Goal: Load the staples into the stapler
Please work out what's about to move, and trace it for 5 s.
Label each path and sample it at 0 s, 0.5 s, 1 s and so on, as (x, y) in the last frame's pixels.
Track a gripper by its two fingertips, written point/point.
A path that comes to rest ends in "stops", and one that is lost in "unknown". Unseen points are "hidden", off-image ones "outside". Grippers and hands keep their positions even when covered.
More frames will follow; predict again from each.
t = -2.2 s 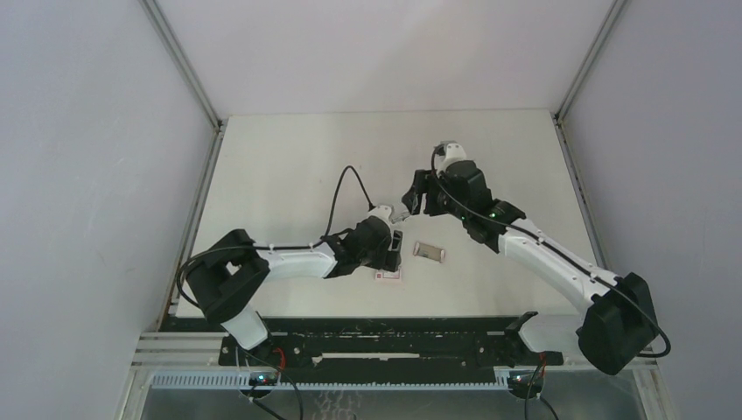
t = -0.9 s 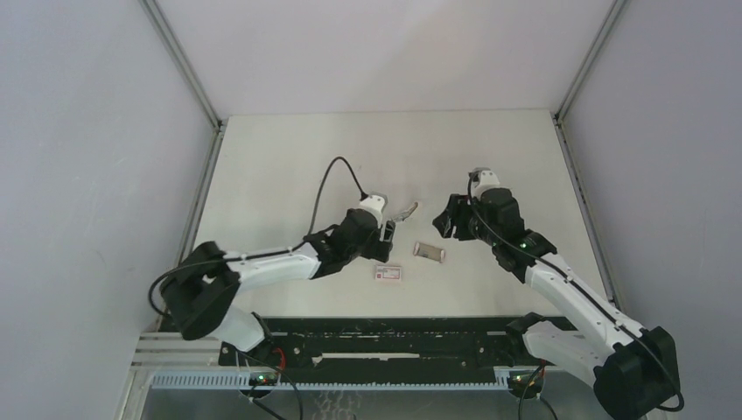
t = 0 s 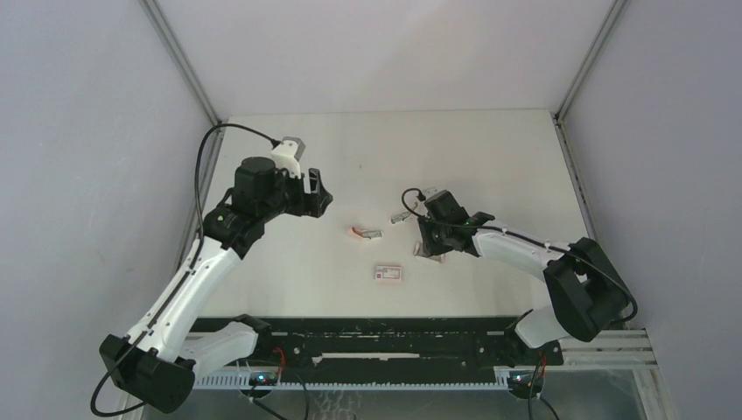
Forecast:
robot's right gripper: (425, 250)/(431, 248) (426, 250)/(430, 248) (424, 253)/(428, 251) (423, 252)/(426, 250) (425, 249)/(428, 247) (425, 253)/(429, 251) (425, 252)/(428, 250) (427, 250)/(428, 249) (429, 235)/(430, 235) (421, 245)/(429, 243) (417, 247)/(424, 247)

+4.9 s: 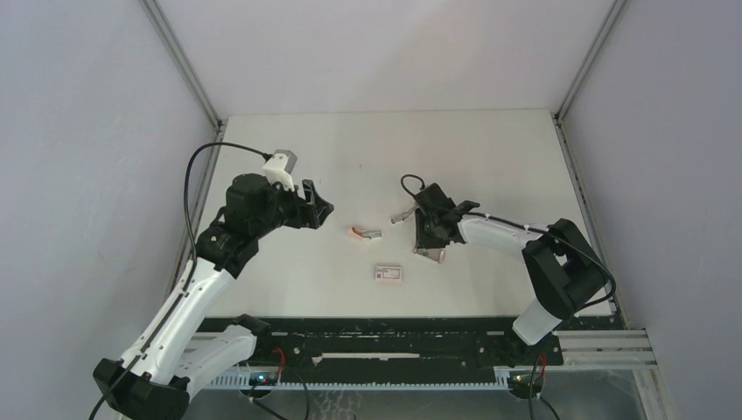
robot's right gripper: (418, 246)/(425, 246) (417, 247)/(424, 248) (416, 249)/(424, 249) (419, 248)/(423, 248) (424, 243)/(426, 243) (412, 249)/(413, 249) (389, 258)/(390, 258) (393, 255)/(394, 255) (401, 248)/(405, 248) (411, 249)/(412, 249) (397, 253)/(397, 253)

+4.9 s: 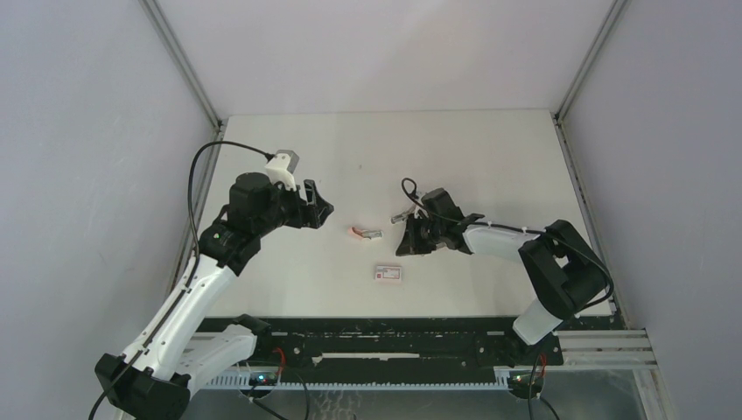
robot's right gripper: (398, 252)/(399, 252) (398, 258)/(398, 258) (402, 254)/(404, 254) (410, 250)/(414, 252) (407, 246)/(417, 245) (400, 256)/(410, 250) (398, 252)/(406, 247) (401, 254)/(405, 251) (405, 252)/(406, 252) (416, 241)/(416, 241) (415, 240)/(416, 240)

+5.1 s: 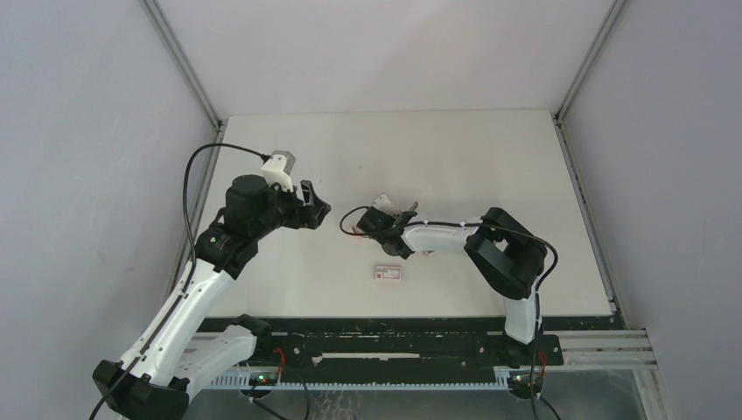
short metal staple strip: hidden hidden hidden hidden hidden (406, 252) (406, 252) (406, 252) hidden hidden (448, 280)
robot's left gripper: (305, 202)/(329, 206) (305, 202)/(329, 206) (305, 202)/(329, 206) (305, 202)/(329, 206) (304, 202)/(329, 206) (304, 202)/(328, 206) (304, 202)/(328, 206) (304, 202)/(328, 206) (309, 208)/(332, 210) (340, 224)/(359, 221) (347, 229)/(363, 225)
robot's right gripper: (415, 239)/(416, 239) (413, 241)/(416, 239) (410, 245)/(411, 243) (406, 248)/(408, 247) (398, 243)/(402, 240) (401, 247)/(410, 243) (401, 250)/(408, 246) (403, 248)/(405, 247) (404, 247)/(406, 246) (416, 240)/(418, 240) (414, 235)/(415, 235)

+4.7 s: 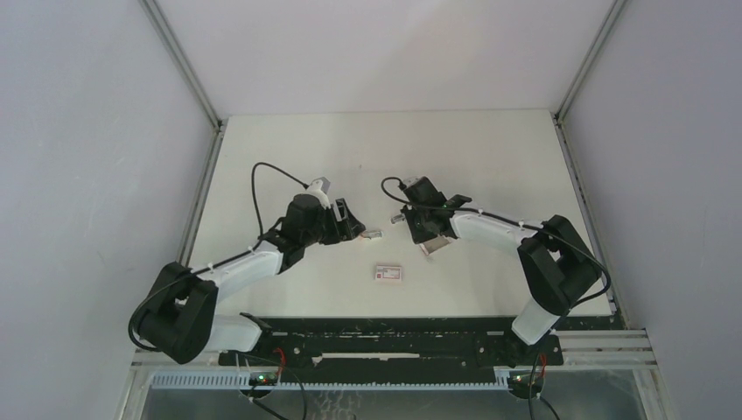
small pink stapler: (366, 233) (367, 234) (371, 238) (378, 240) stops
short metal staple strip: (430, 258) (457, 291) (457, 291) (457, 291) (457, 291) hidden hidden hidden hidden hidden hidden
robot's left gripper: (345, 230)/(364, 227) (352, 231)/(361, 229) (359, 231)/(362, 232) (374, 235)/(376, 237) (378, 231)/(381, 234) (373, 210)/(387, 222) (353, 207)/(371, 218) (345, 214)/(364, 224) (342, 212)/(362, 221) (337, 213)/(357, 222) (333, 214)/(354, 222)
robot's right gripper: (415, 238)/(416, 237) (420, 240)/(423, 239) (430, 256)/(440, 253) (442, 287)/(456, 288) (446, 291)/(461, 294) (444, 289)/(458, 292) (438, 279)/(452, 280) (445, 282)/(451, 281) (446, 282)/(449, 281) (430, 262)/(433, 261) (394, 244)/(397, 243)

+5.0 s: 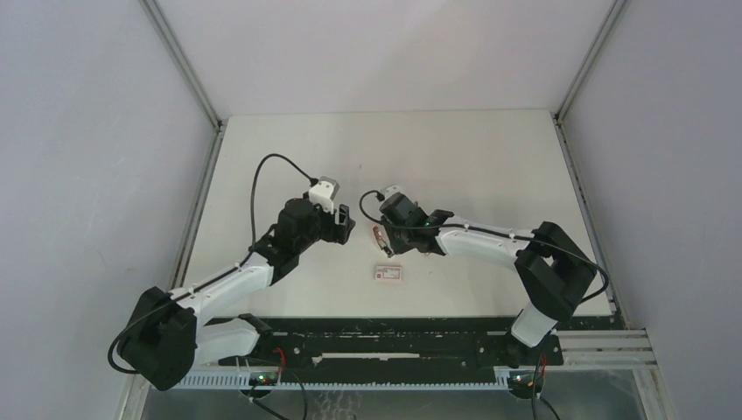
robot's right gripper: (393, 245)/(396, 243) (386, 245)/(388, 243) (385, 246)/(388, 245) (384, 248)/(387, 246) (384, 247)/(386, 246) (383, 246)/(386, 244) (384, 245)/(386, 244) (384, 246)/(386, 245) (382, 248)/(389, 244) (386, 238)/(396, 232) (414, 214)/(425, 211)

